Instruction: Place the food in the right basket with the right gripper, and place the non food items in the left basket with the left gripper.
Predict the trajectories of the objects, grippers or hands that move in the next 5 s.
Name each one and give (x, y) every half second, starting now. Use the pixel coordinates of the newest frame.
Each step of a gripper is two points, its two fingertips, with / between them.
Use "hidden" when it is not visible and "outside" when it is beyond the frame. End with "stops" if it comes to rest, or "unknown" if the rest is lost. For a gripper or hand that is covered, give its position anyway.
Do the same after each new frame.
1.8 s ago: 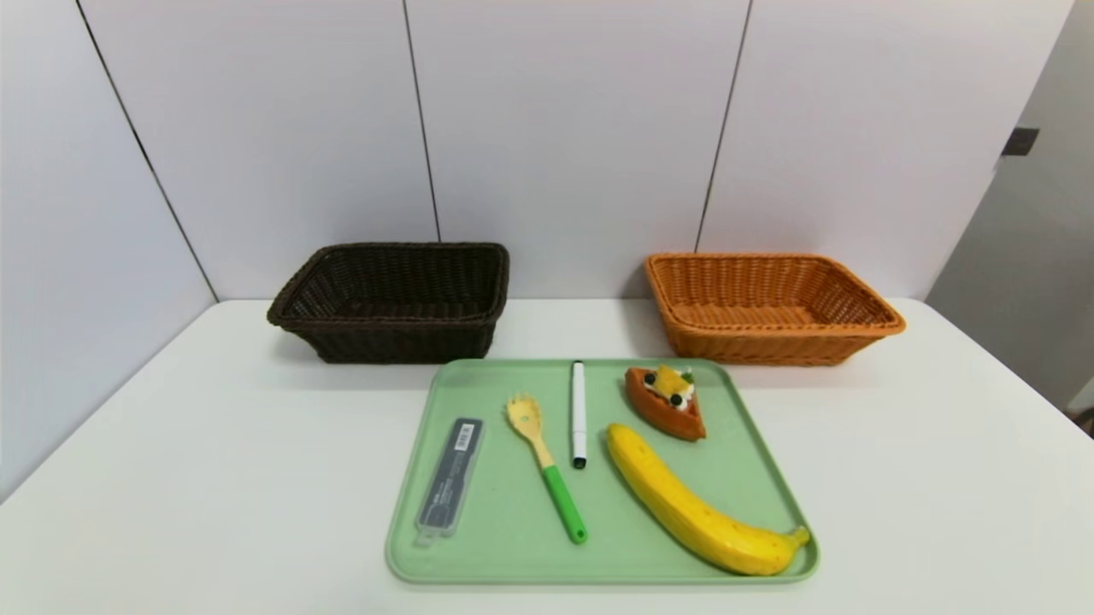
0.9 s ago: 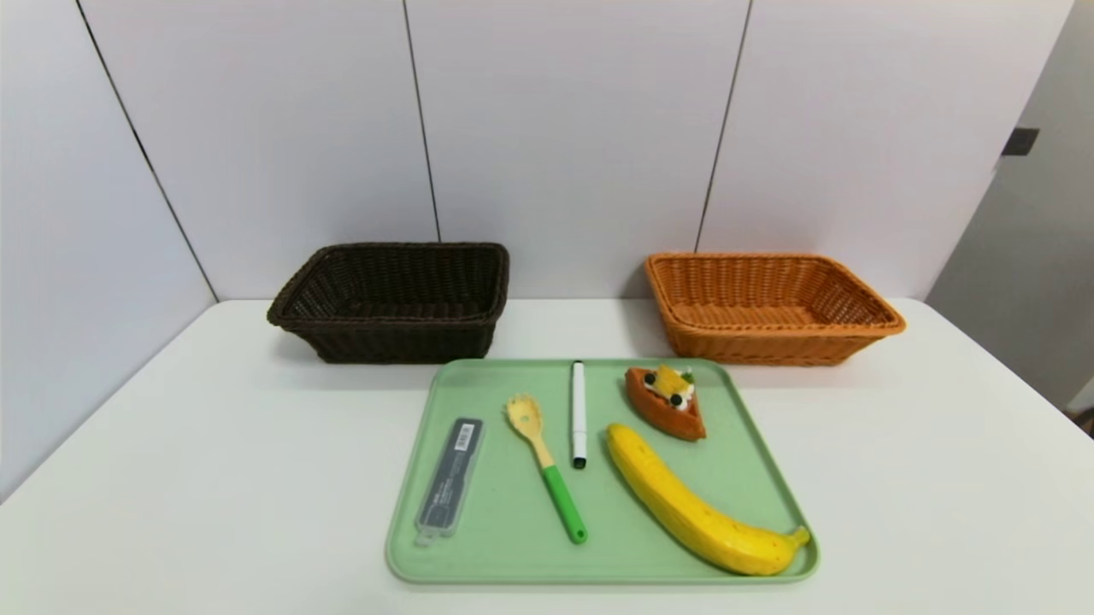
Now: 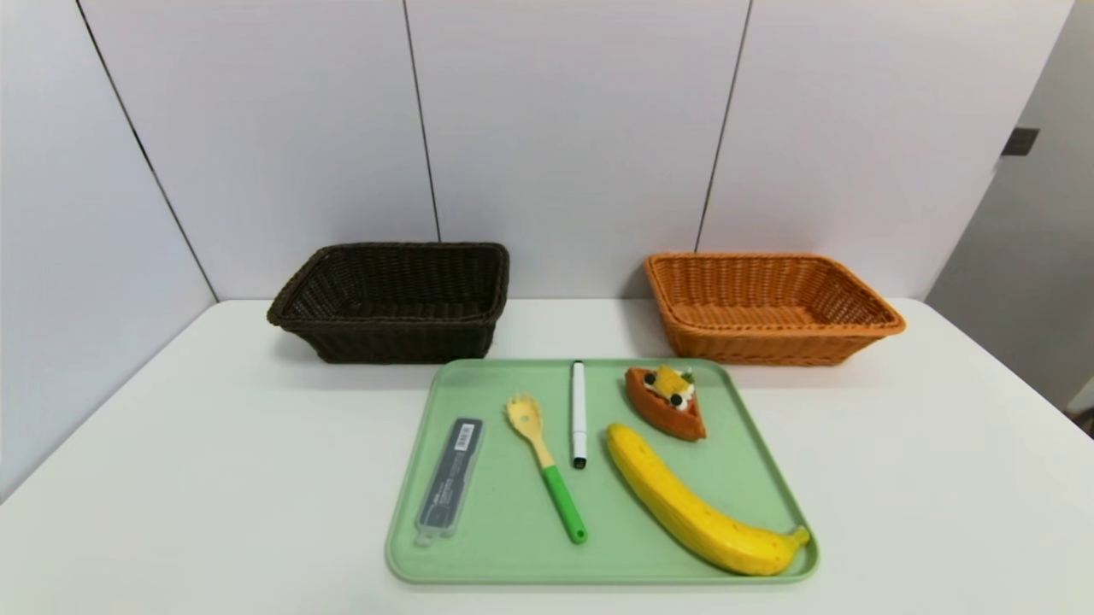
robot's left gripper: outside outside outside/(84, 469) (162, 397)/(258, 403) (319, 408)/(410, 418) (397, 432)/(492, 451) (432, 434)/(523, 452) (429, 442)/(517, 461) (430, 452)/(516, 472) (426, 457)/(511, 478) (432, 461)/(506, 481)
robot's right gripper: outside outside outside (963, 395)/(1058, 369) (870, 420)/(950, 382) (853, 438)/(932, 401) (847, 453)/(925, 415) (839, 448)/(917, 414) (842, 448)/(920, 414) stops

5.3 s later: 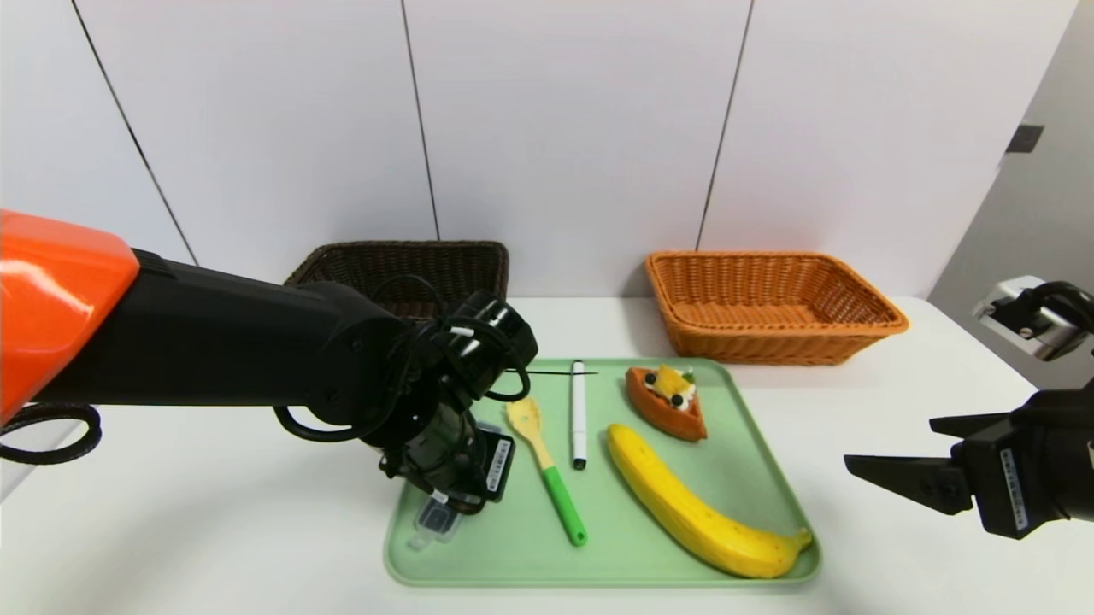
grey pencil lead case: (456, 482) (461, 466) (439, 373) (406, 303) (378, 248) (389, 268) (399, 298) (405, 314) (405, 314) hidden (405, 314)
robot's left gripper: (447, 466)/(487, 477) (451, 460)/(477, 467) (431, 366)/(459, 374) (396, 267)/(420, 279) (378, 235)/(392, 253) (391, 258)/(403, 275) (390, 265)/(411, 292) (377, 245)/(421, 279) (410, 266)/(486, 278) (451, 337)/(543, 331) (459, 399)/(547, 392)
robot's right gripper: (848, 447)/(927, 412) (851, 446)/(930, 411) (853, 444)/(933, 409) (854, 443)/(934, 408) (855, 447)/(934, 412) (854, 463)/(933, 426) (854, 465)/(933, 428) stops

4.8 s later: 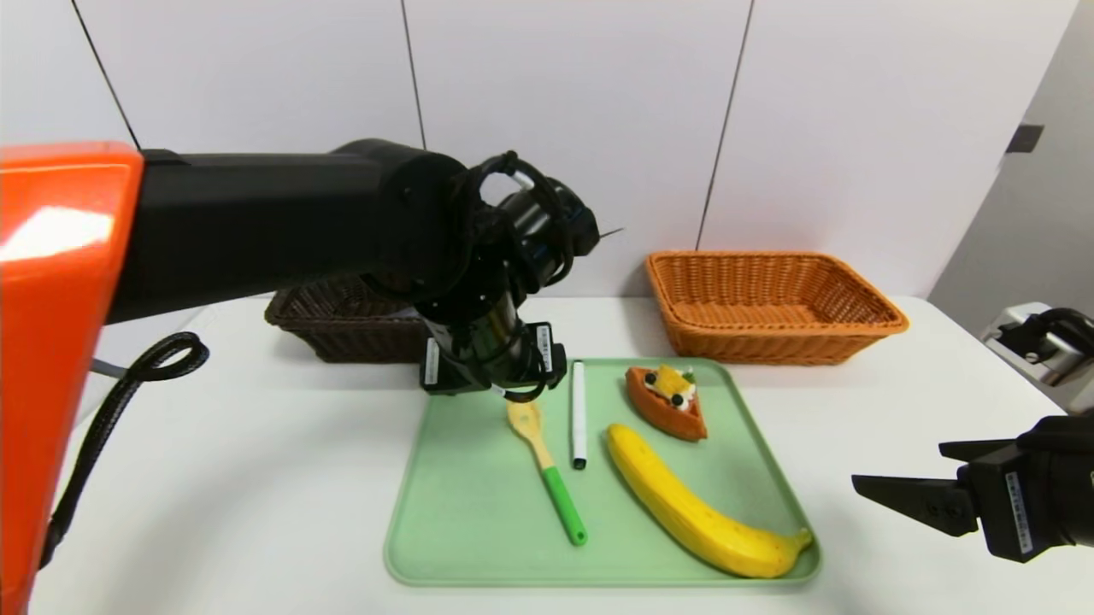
wooden fork with green handle: (545, 465) (545, 465) (545, 465) (545, 465) (541, 468) (521, 479) (495, 422) (453, 353) (381, 269) (376, 237) (381, 252)
robot's left gripper: (455, 383)/(545, 376) (467, 417)/(555, 412) (477, 435)/(565, 432) (469, 453)/(557, 451) (484, 457)/(545, 456) (513, 456)/(516, 456) (507, 427)/(511, 427) (443, 329)/(447, 330) (383, 260)/(385, 262) (385, 235)/(386, 238) (388, 245)/(389, 248)

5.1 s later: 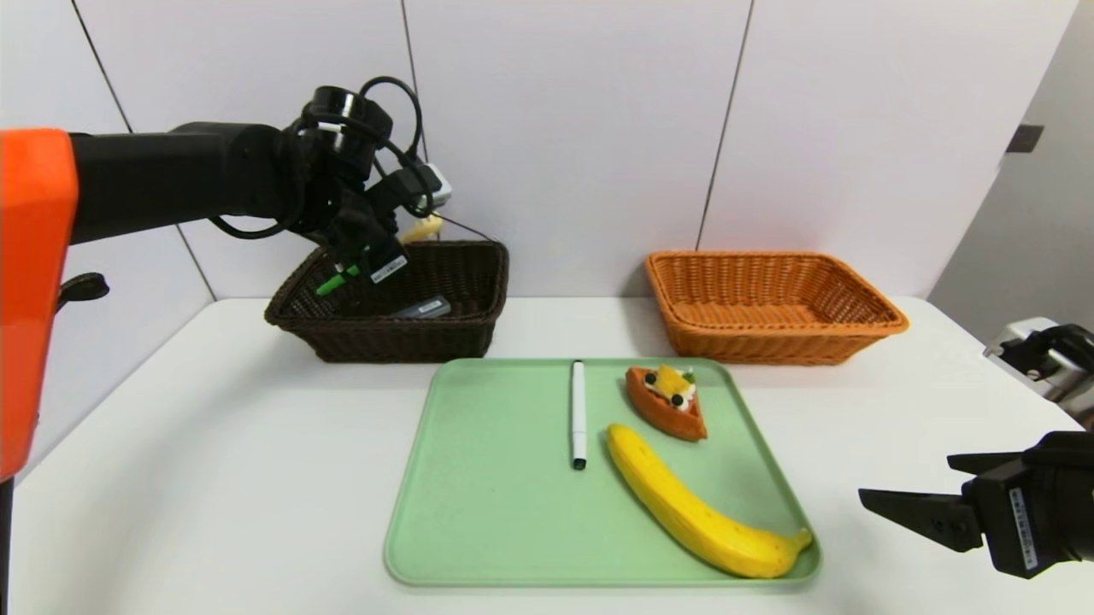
wooden fork with green handle: (381, 255) (386, 278) (391, 302) (389, 307) (386, 311) (386, 311) hidden hidden hidden hidden hidden
robot's left gripper: (388, 250)/(390, 252) (399, 262)/(401, 264) (396, 262)/(407, 277) (383, 235)/(420, 267) (360, 232)/(425, 252) (411, 289)/(495, 291) (491, 345)/(581, 353) (510, 374)/(593, 384) (522, 392)/(599, 404) (530, 402)/(587, 412) (550, 407)/(559, 408)
robot's right gripper: (861, 481)/(943, 448) (862, 481)/(945, 449) (862, 480)/(945, 447) (863, 478)/(946, 446) (866, 480)/(948, 448) (866, 479)/(949, 448) (867, 478)/(950, 447) (868, 482)/(951, 451) (876, 494)/(960, 461) stops

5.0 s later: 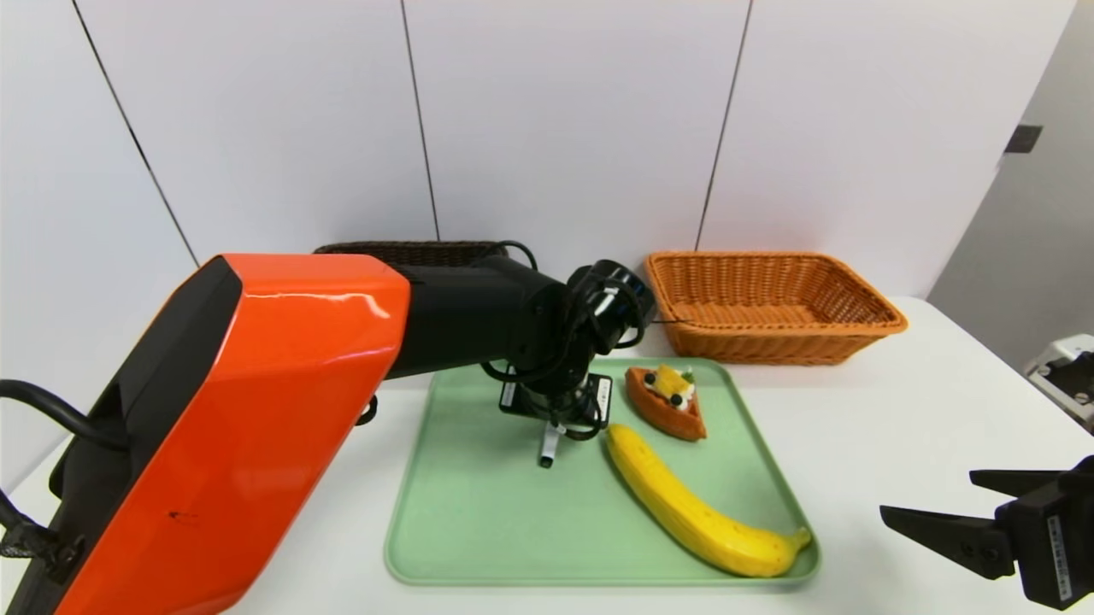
white marker pen: (559, 412) (542, 374) (482, 293) (408, 233) (386, 224) (399, 255) (408, 280) (410, 296) (412, 306) stops
robot's left gripper: (550, 407)/(559, 408) (540, 369)/(547, 371) (484, 275)/(493, 279) (390, 214)/(396, 220) (386, 218)/(390, 225) (405, 258)/(409, 263) (411, 266)/(418, 277) (399, 243)/(429, 278) (362, 217)/(422, 248) (391, 254)/(472, 278) (431, 294)/(526, 312)
robot's right gripper: (883, 497)/(967, 463) (888, 494)/(973, 461) (894, 498)/(979, 464) (902, 504)/(988, 469) (901, 508)/(987, 473) (900, 512)/(986, 476) (900, 515)/(987, 480) (901, 515)/(988, 480) (902, 511)/(989, 477) stops

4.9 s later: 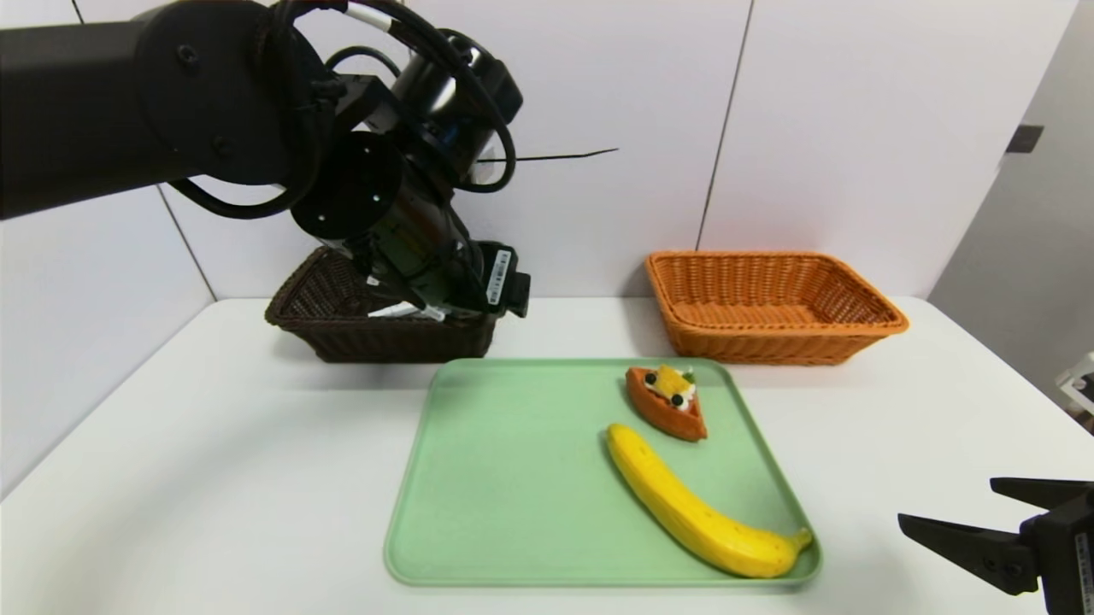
yellow banana: (696, 511) (696, 511) (696, 511) (696, 511) (696, 511) (696, 511) (696, 511) (696, 511) (697, 511) (701, 490) (710, 398)
robot's left gripper: (424, 285)/(516, 302) (473, 326)/(576, 348) (548, 386)/(652, 414) (542, 395)/(645, 426) (435, 369)/(546, 402) (359, 367)/(470, 404) (312, 344)/(418, 397) (325, 334)/(411, 381) (316, 328)/(383, 375) (308, 328)/(377, 375) (305, 331)/(376, 376)
robot's right gripper: (902, 505)/(988, 471) (902, 506)/(989, 472) (902, 520)/(988, 485) (897, 496)/(983, 463) (812, 449)/(892, 418) (691, 458)/(768, 426) (655, 504)/(730, 462) (643, 520)/(718, 474) (648, 514)/(698, 484) (653, 469)/(670, 460) (664, 384)/(683, 377)

